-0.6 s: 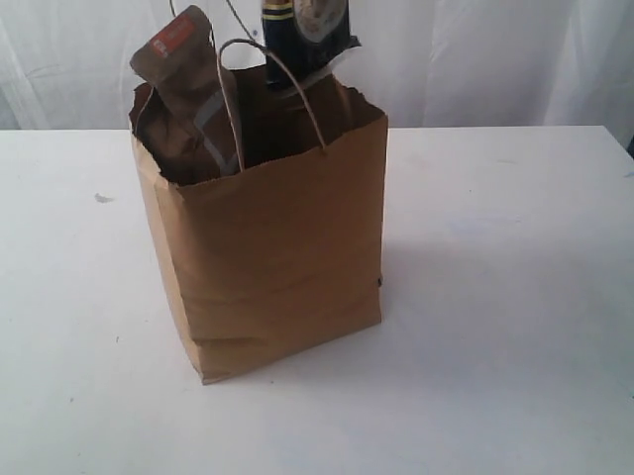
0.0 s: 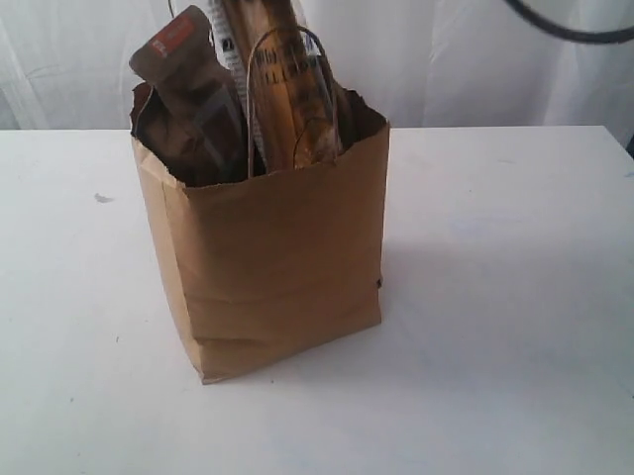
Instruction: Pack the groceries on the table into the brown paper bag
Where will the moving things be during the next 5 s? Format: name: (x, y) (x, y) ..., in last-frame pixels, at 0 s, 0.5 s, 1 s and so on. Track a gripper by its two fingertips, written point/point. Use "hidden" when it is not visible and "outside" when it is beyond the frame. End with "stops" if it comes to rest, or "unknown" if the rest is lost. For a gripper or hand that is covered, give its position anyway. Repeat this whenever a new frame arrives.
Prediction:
spaghetti packet with dark blue ends: (283, 89) (292, 139) (302, 190) (309, 213) (315, 219) (322, 224) (323, 226) hidden hidden (325, 226) (329, 228)
robot's right gripper: outside (243, 98)/(272, 90) (252, 126)/(290, 115) (249, 142)/(316, 118) (249, 58)/(327, 36) (248, 21)/(329, 1) outside (297, 184)/(343, 107) (184, 314)/(216, 216) (177, 295)/(198, 222) (211, 296)/(218, 271)

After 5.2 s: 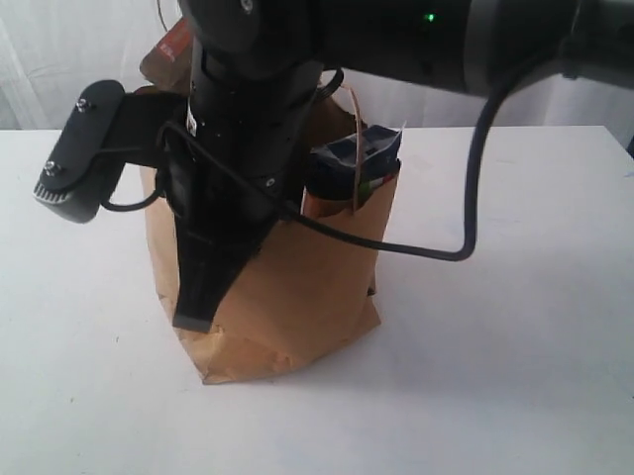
robot's right gripper: (207, 266)/(207, 265) (188, 221)/(190, 216) (115, 160)/(163, 95) outside outside outside (213, 56)/(213, 56) (600, 300)/(600, 300) outside outside outside

